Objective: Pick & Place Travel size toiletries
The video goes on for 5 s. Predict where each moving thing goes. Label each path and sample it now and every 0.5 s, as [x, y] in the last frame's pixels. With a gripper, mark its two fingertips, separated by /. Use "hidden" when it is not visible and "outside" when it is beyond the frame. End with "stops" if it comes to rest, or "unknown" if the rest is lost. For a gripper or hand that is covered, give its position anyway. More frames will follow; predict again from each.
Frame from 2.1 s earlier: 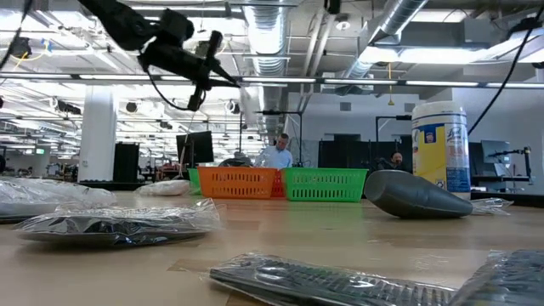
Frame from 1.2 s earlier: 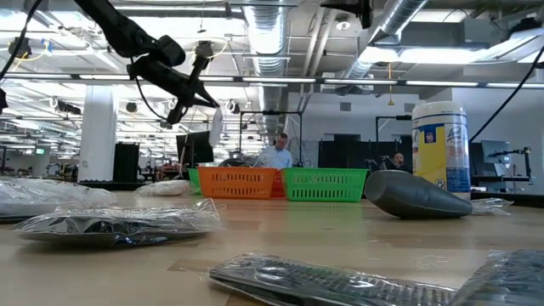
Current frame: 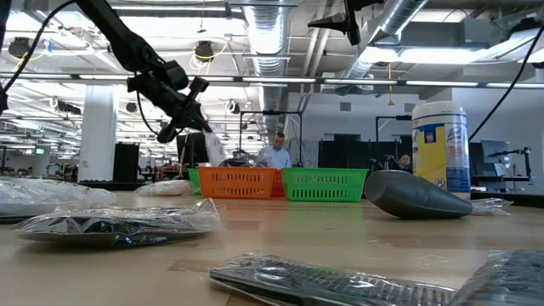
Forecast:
small white plastic packet: [215, 150] [210, 154] [200, 160] [197, 163] [196, 165] [197, 165] [197, 165] [196, 167] [196, 171] stops
robot's left gripper: [211, 132]/[211, 132] [208, 137]/[208, 137] [196, 146]/[196, 146] [193, 150]/[193, 150] [194, 150]/[194, 150] [193, 151]/[193, 151] [194, 152]/[194, 152] [193, 154]/[193, 154] [194, 163]/[194, 162] [191, 153]/[197, 149] [187, 128]/[194, 123]

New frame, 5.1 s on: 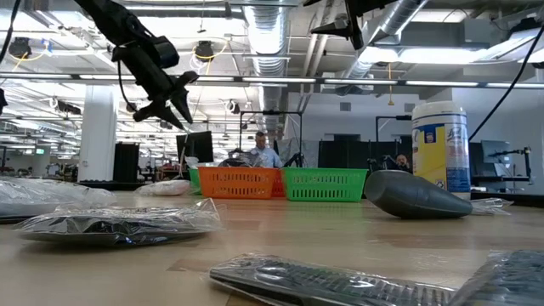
robot's left gripper: [185, 129]/[192, 124] [173, 135]/[180, 131] [181, 134]/[188, 129] [182, 131]/[190, 126] [156, 124]/[161, 116] [118, 110]/[119, 97] [88, 90]/[89, 71] outside outside outside outside
robot's right gripper: [303, 8]/[311, 32] [303, 8]/[311, 33] [311, 30]/[321, 53] [313, 36]/[324, 58] [310, 23]/[321, 49] outside/[318, 30] outside outside outside outside outside

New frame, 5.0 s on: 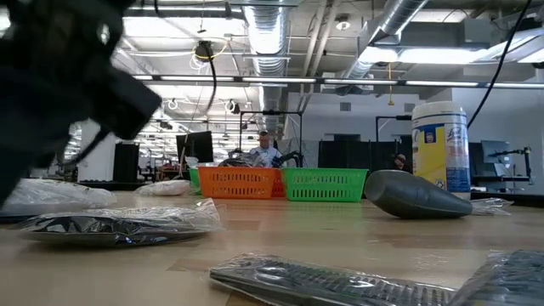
black hairbrush in clear wrapper: [119, 225] [119, 225] [119, 225] [119, 225] [119, 225] [150, 218] [210, 208] [238, 204] [238, 203] [240, 202] [284, 208]
flat black comb in clear wrapper: hidden hidden hidden hidden [10, 247] [64, 232] [139, 216] [174, 209] [175, 205] stops
robot's left gripper: outside outside outside outside outside [46, 243]/[46, 243] [135, 230]/[135, 230] [175, 204]/[175, 204] [202, 183]/[202, 183] [243, 200]/[243, 200] [303, 190]/[303, 190]

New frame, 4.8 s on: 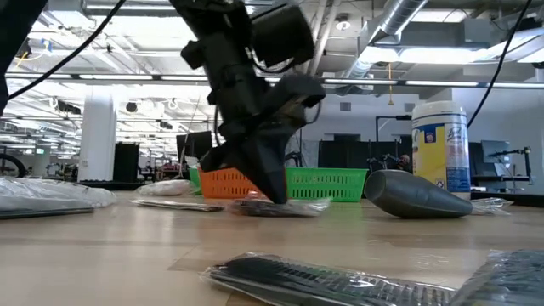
black hairbrush in clear wrapper: [280, 207] [289, 210] [293, 212] [293, 212] [293, 212] [293, 212] [294, 212] [292, 213] [286, 214] [281, 215] [279, 216]
flat black comb in clear wrapper: [175, 204] [175, 204] [175, 204] [175, 204] [175, 204] [186, 204] stops
robot's left gripper: [281, 205]/[281, 205] [300, 104]/[300, 104] [189, 143]/[189, 143] [145, 196]/[145, 196] [208, 187]/[208, 187] [190, 216]/[190, 216] [245, 182]/[245, 182] [277, 200]/[277, 200] [263, 144]/[263, 144] [184, 187]/[184, 187] [202, 216]/[203, 216]
robot's right gripper: outside outside outside [337, 49]/[333, 80] [321, 120]/[325, 140] [313, 120]/[316, 133] [306, 127]/[311, 139] [299, 127]/[306, 139] [299, 127]/[308, 143] stops

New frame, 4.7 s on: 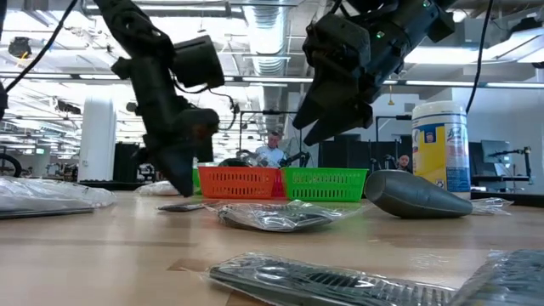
flat black comb in clear wrapper: [188, 207] [187, 206] [186, 206] [185, 206] [205, 207] [250, 208] [251, 207] [262, 207] [272, 207] stops
robot's left gripper: [187, 198]/[187, 198] [226, 206]/[226, 206] [243, 191]/[243, 191] [215, 159]/[215, 159] [215, 213]/[215, 213] [286, 217]/[286, 217] [290, 192]/[290, 192] [254, 166]/[254, 166] [234, 175]/[234, 175] stops
robot's right gripper: [296, 128]/[306, 143] [298, 130]/[309, 145] [300, 130]/[310, 146] [299, 129]/[309, 145] [301, 132]/[310, 148] [305, 133]/[314, 149] [317, 146]/[324, 158] [322, 162]/[321, 165] [337, 196]/[325, 188] [299, 177]/[300, 179] [287, 165]/[289, 170]

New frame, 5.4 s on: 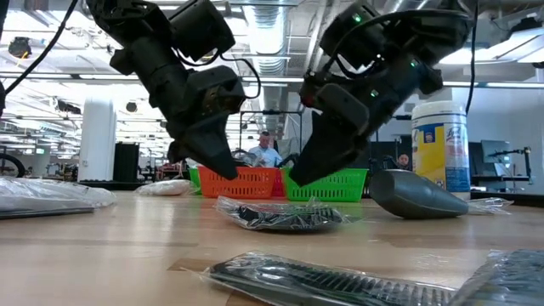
flat black comb in clear wrapper: [272, 207] [272, 207] [272, 207] [275, 206] [282, 197] [282, 198] [283, 197] [286, 196] [282, 185] [262, 155] [256, 144]
robot's left gripper: [235, 179]/[235, 179] [224, 207]/[224, 207] [226, 202]/[226, 202] [236, 188]/[236, 188] [232, 211]/[232, 211] [229, 212]/[229, 212] [229, 213]/[229, 213] [226, 199]/[226, 199] [249, 142]/[250, 135] stops
robot's right gripper: [291, 179]/[298, 185] [292, 180]/[299, 186] [298, 187]/[305, 191] [298, 187]/[304, 191] [297, 185]/[304, 191] [295, 205]/[307, 216] [297, 210]/[306, 219] [307, 219]/[308, 220] [301, 197]/[301, 197] [277, 164]/[278, 164] [272, 151]/[272, 151]

